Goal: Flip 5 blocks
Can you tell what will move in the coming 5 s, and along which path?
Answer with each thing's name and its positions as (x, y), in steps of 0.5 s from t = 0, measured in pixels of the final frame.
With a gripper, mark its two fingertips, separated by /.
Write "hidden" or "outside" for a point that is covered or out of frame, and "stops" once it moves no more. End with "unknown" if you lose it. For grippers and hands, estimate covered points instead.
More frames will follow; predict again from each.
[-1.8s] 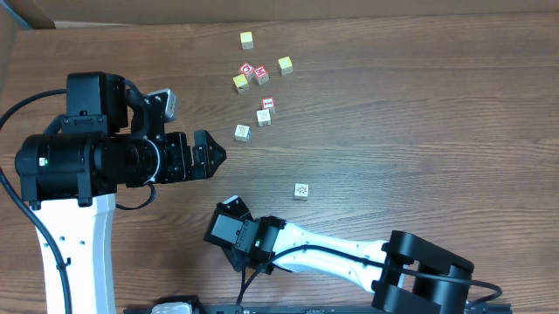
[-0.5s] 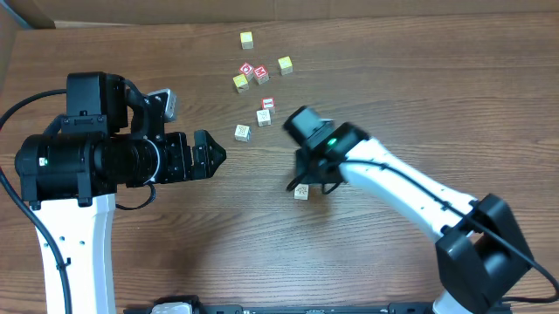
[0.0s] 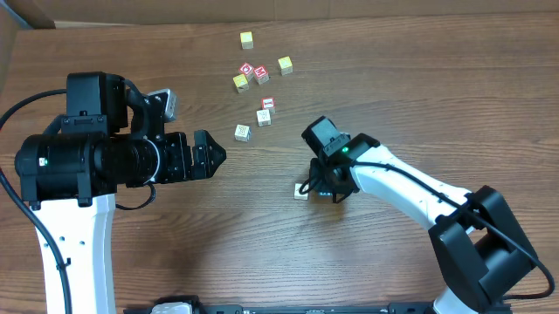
white block with blue side: (324, 190) (324, 190) (324, 190) (324, 190) (317, 192) (311, 191) stops
robot's right gripper: (321, 183)/(330, 184) (313, 187)/(333, 189) (326, 174)/(349, 178) (341, 187)/(351, 189) (326, 190)/(335, 191) (319, 188)/(328, 188) (319, 184)/(337, 186) (295, 122)/(318, 122) (265, 98)/(300, 95) (258, 102)/(291, 99) (252, 102)/(284, 94)

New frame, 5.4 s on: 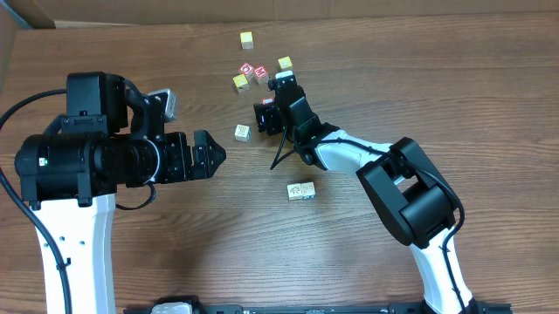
robot's right gripper: (257, 106)/(285, 98) (261, 107)/(283, 101) (256, 97)/(280, 91) (243, 128)/(273, 124) (256, 118)/(283, 119) (268, 121)/(282, 122) (275, 112)/(291, 112) (258, 117)/(288, 111) (260, 126)/(285, 118) (265, 121)/(285, 114) (271, 118)/(280, 115)

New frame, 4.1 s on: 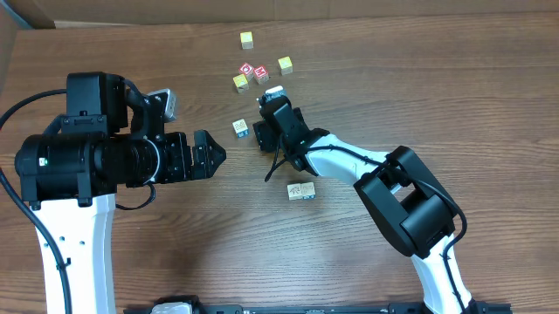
robot's right gripper: (261, 126)/(285, 117) (265, 121)/(284, 114) (271, 116)/(281, 113) (298, 120)/(311, 117) (326, 177)/(339, 176) (318, 185)/(336, 184) (322, 205)/(353, 204) (325, 212)/(350, 211) (330, 216)/(347, 215) (331, 219)/(347, 218) (317, 201)/(332, 200)

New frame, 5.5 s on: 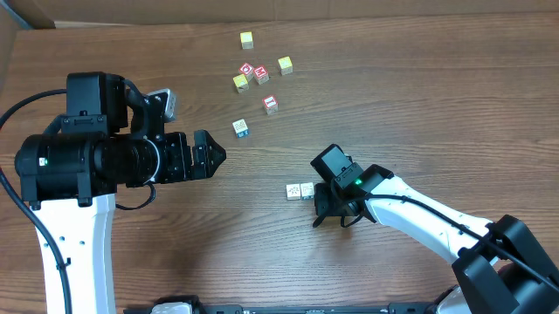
robot's right gripper: (320, 204)/(335, 204) (315, 196)/(327, 196) (312, 193)/(334, 194) (315, 195)/(334, 195) (326, 199)/(327, 199) (324, 203)/(324, 203) (318, 200)/(318, 200) (318, 202)/(318, 202) (332, 175)/(333, 176) (327, 185)/(329, 185) (330, 185)/(338, 186)

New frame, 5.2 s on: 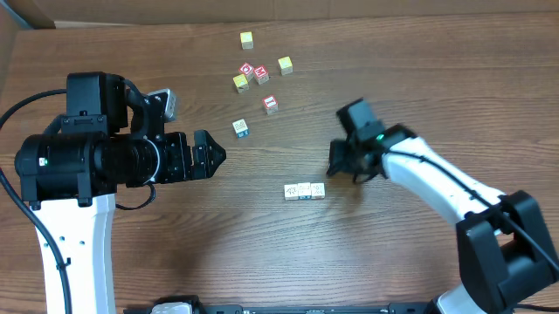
robot's left gripper: (173, 163)/(220, 155) (173, 163)/(220, 155) (173, 163)/(220, 155) (173, 163)/(220, 155) (173, 163)/(220, 155) (173, 163)/(220, 155) (174, 171)/(221, 162) (186, 136)/(207, 127) (218, 159)/(223, 157) (212, 145)/(252, 131) (221, 130)/(247, 121)
robot's right gripper: (331, 160)/(351, 162) (361, 136)/(399, 144) stops

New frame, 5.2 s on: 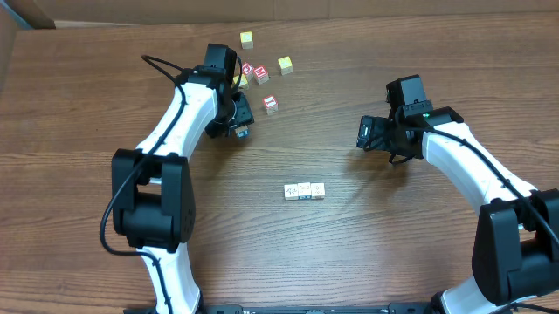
white block with blue letter: (240, 128) (240, 128) (236, 130) (238, 140) (250, 166) (241, 195) (238, 201) stops
robot's left gripper: (225, 128)/(246, 120) (232, 129)/(244, 124) (236, 132)/(240, 131) (226, 136)/(230, 136) (249, 165)/(253, 165) (245, 170)/(266, 168) (230, 179)/(243, 178) (214, 192)/(236, 188) (216, 188)/(242, 182) (228, 187)/(245, 184) (229, 199)/(246, 196)

